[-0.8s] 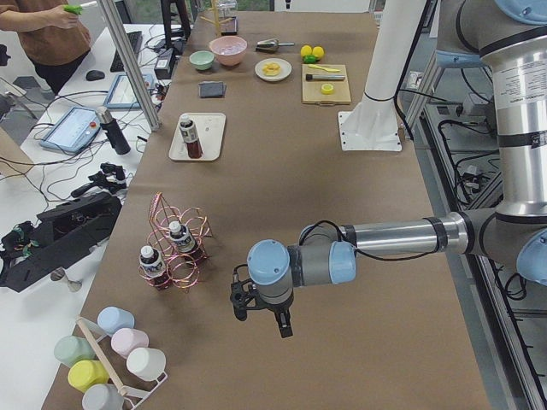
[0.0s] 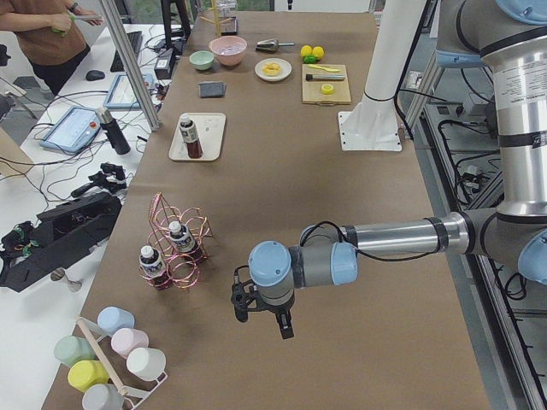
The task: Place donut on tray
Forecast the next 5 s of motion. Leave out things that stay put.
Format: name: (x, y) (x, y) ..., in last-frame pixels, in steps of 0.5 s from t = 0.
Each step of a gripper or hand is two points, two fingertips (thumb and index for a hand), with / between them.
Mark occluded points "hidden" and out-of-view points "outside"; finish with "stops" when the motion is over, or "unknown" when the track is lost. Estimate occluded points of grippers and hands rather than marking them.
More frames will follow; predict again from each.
green-handled grabber tool: (75, 20) (81, 35) (86, 48) (87, 52) stops
human hand on the left: (68, 20)/(67, 30) (74, 38)/(74, 48) (79, 54)/(79, 65) (79, 59)/(80, 70) stops
human hand on the right: (91, 22)/(102, 23) (92, 31)/(105, 31) (93, 38)/(109, 39) stops

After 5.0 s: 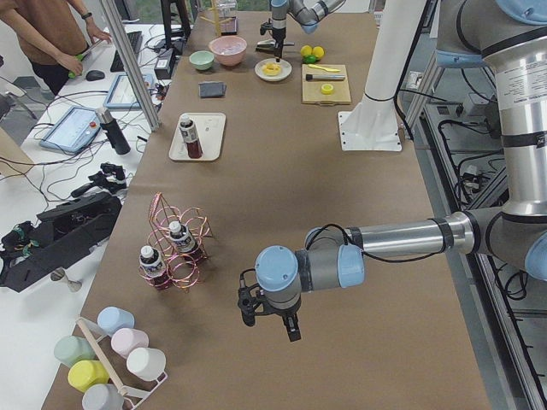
white plate with yellow donut: (273, 69) (272, 72) (260, 82) (244, 96) (228, 110) (214, 116) (204, 120) (200, 122) (199, 124) stops
left gripper (far): (278, 62)/(279, 60) (276, 63)/(277, 61) (266, 72)/(268, 71) (253, 86)/(255, 84) (240, 99)/(243, 98) (227, 107)/(229, 105) (218, 110)/(221, 109) (214, 113)/(217, 111) (216, 106)/(221, 104) (220, 93)/(231, 90) (232, 75)/(243, 72)

